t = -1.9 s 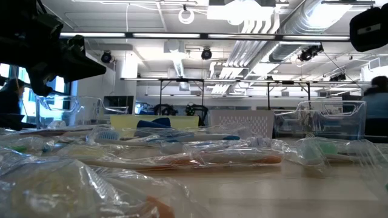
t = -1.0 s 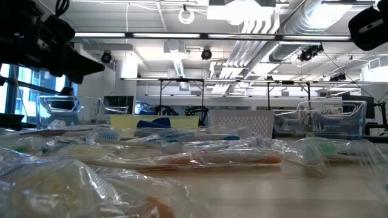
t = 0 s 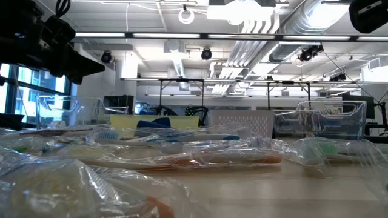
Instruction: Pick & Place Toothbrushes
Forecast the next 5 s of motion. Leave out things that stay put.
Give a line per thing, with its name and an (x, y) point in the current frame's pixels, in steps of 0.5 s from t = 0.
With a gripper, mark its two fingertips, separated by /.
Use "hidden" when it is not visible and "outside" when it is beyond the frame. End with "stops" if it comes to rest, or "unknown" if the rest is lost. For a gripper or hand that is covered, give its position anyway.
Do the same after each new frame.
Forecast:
robot's right gripper: outside outside outside outside (331, 2)/(321, 18) (332, 1)/(321, 17) (325, 19)/(318, 32) (320, 20)/(314, 34) (298, 22)/(296, 34) (262, 43)/(264, 52) (245, 80)/(248, 86)

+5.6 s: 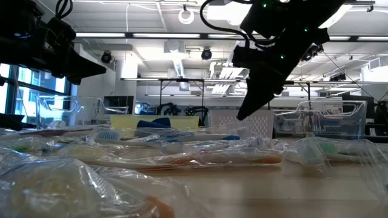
wrapped dark purple toothbrush: (211, 137) (211, 137) (211, 137) (213, 137) (216, 132) (218, 110) (225, 73) (240, 53) (266, 64) (292, 86) (312, 99)
robot's left gripper: (104, 76)/(104, 76) (104, 76)/(104, 76) (104, 76)/(104, 76) (104, 76)/(104, 76) (104, 76)/(104, 76) (104, 76)/(104, 76) (107, 67)/(106, 67) (108, 53)/(108, 52) (108, 52)/(108, 51) (109, 44)/(108, 43) (109, 44)/(108, 43)
robot's right gripper: (240, 115)/(242, 115) (243, 119)/(242, 117) (242, 125)/(241, 122) (237, 134)/(235, 130) (245, 135)/(244, 135) (242, 107)/(242, 107) (249, 77)/(249, 77) (255, 46)/(255, 46) (281, 69)/(282, 69) (300, 85)/(300, 85) (320, 94)/(321, 94)

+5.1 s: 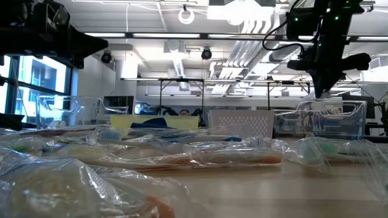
wrapped dark purple toothbrush: (315, 101) (314, 118) (314, 129) stops
robot's right gripper: (321, 95)/(321, 95) (316, 103)/(325, 102) (301, 81)/(305, 82) (261, 48)/(261, 48) (252, 32)/(252, 32) (251, 24)/(251, 24) (248, 10)/(248, 10) (238, 17)/(238, 17) (246, 67)/(246, 67) (253, 79)/(253, 79) (267, 112)/(263, 112)

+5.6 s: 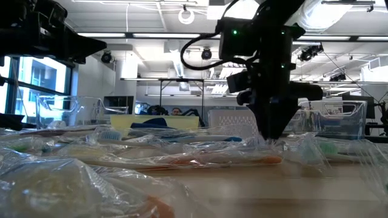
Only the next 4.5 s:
wrapped white and lilac toothbrush: (276, 146) (278, 146) (277, 141) (274, 130) (262, 92) (256, 57) (276, 70) (296, 84) (310, 96) (312, 107)
robot's right gripper: (272, 140)/(266, 138) (278, 143)/(272, 141) (280, 142)/(280, 142) (279, 124)/(279, 124) (271, 90)/(271, 90) (261, 51)/(261, 51) (273, 57)/(273, 57) (306, 75)/(306, 75) (316, 96)/(316, 96) (316, 105)/(316, 105)

